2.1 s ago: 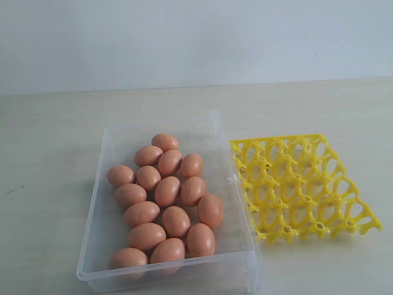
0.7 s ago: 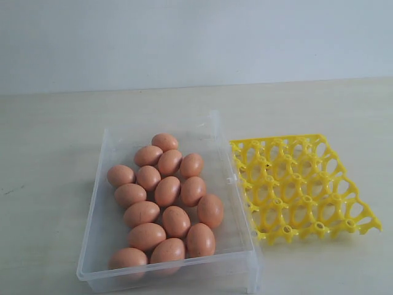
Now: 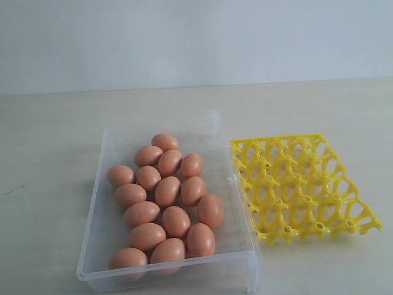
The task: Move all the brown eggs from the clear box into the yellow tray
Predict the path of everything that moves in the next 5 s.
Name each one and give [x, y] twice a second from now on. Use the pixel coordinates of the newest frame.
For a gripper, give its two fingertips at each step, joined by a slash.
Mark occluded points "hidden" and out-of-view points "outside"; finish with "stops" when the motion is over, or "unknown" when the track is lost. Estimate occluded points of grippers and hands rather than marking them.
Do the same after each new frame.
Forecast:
brown egg: [210, 211] [210, 211] [210, 211] [210, 211] [210, 212] [207, 205] [209, 178] [230, 103] hidden [256, 137] [252, 143]
robot's right gripper: outside [263, 120]/[297, 109] [202, 197]/[227, 184] [182, 194]/[209, 180] [194, 201]/[219, 187] [189, 218]/[215, 205] [181, 184]/[205, 172] [223, 104]/[248, 95] [242, 111]/[267, 106] [240, 130]/[263, 127] [229, 137]/[252, 134]

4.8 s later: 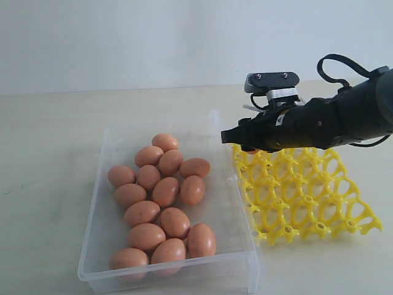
brown egg: [252, 142] [253, 144] [251, 147] [247, 152] stops
brown egg: [195, 168] [195, 168] [195, 168] [195, 168] [195, 168] [194, 169] [194, 170] [194, 161] [202, 135] [225, 111] [256, 126]
robot's right gripper: [235, 137]/[259, 134] [229, 138]/[253, 135] [236, 140]/[260, 137] [235, 129]/[260, 126] [178, 161]/[194, 155] [167, 168]/[191, 154] [178, 178]/[193, 157] [180, 178]/[193, 160] [168, 123]/[187, 107] [238, 90]/[264, 78] [268, 108]/[295, 108]

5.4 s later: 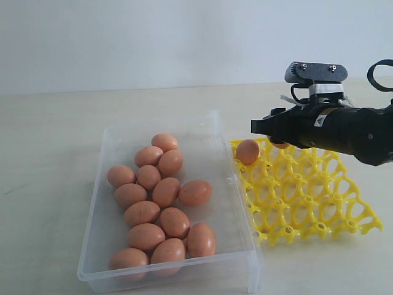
brown egg: [281, 138] [276, 138] [273, 148] stops
brown egg: [166, 192] [166, 192] [166, 192] [166, 192] [166, 192] [166, 192] [165, 192] [167, 191] [169, 189] [170, 186] [172, 184]
brown egg: [195, 193] [195, 193] [195, 193] [195, 193] [195, 193] [195, 193] [205, 200] [214, 201] [214, 204] [206, 216] [208, 216]
robot's right gripper: [263, 124]/[289, 124] [259, 125]/[284, 125] [258, 127]/[286, 127] [258, 112]/[282, 112] [180, 154]/[191, 151] [154, 184]/[185, 176] [139, 191]/[171, 185] [156, 199]/[186, 192] [150, 182]/[179, 175] [153, 191]/[182, 184] [156, 187]/[180, 180]

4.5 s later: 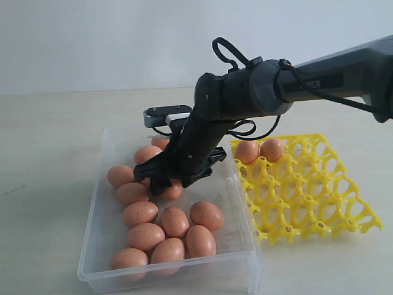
brown egg: [170, 186] [172, 184] hidden hidden hidden [306, 136] [299, 143] [295, 147] stops
brown egg: [206, 216] [208, 216] [208, 216] [208, 216] [208, 216] [208, 216] [208, 216] [208, 216] [208, 216] [208, 213] [206, 205]
robot's right gripper: [153, 191]/[182, 184] [156, 187]/[180, 180] [178, 155]/[203, 146] [290, 96]/[319, 90] [291, 128]/[317, 124] [290, 132]/[315, 128] [287, 131]/[317, 126] [285, 126]/[316, 122] [249, 137]/[253, 135] [186, 210]/[211, 187] [189, 221]/[212, 196]

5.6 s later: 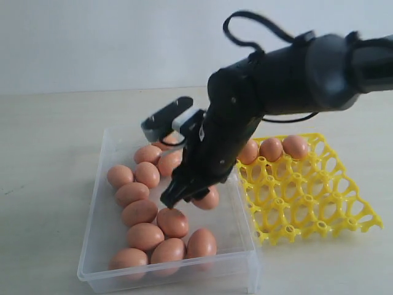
brown egg: [204, 195] [272, 147] [336, 105] [329, 125] [324, 134] [319, 142] stops
brown egg: [173, 222] [173, 222] [173, 222] [173, 222] [173, 222] [173, 222] [173, 222] [173, 222] [173, 222] [177, 223] [182, 222]
robot's right gripper: [183, 194]/[203, 175] [253, 74]/[281, 58] [320, 91]/[349, 88] [314, 122]/[341, 121] [310, 123]/[336, 122] [308, 119]/[337, 118] [277, 118]/[290, 116] [174, 186]/[194, 174] [151, 216]/[175, 199] [153, 220]/[175, 202] [157, 226]/[175, 210]

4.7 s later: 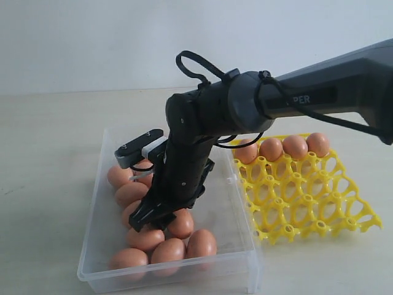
brown egg: [179, 223] [182, 221] [179, 216] [172, 218] [174, 216] hidden hidden hidden hidden [255, 165] [254, 171]
robot's right gripper: [156, 228]/[178, 209] [161, 221]/[171, 213] [161, 204]/[164, 202] [156, 211]/[181, 191] [157, 227]/[179, 207] [174, 150]/[197, 133] [248, 132]/[273, 123] [247, 152]/[271, 145] [243, 148]/[267, 142] [238, 157]/[262, 151] [236, 156]/[263, 150]

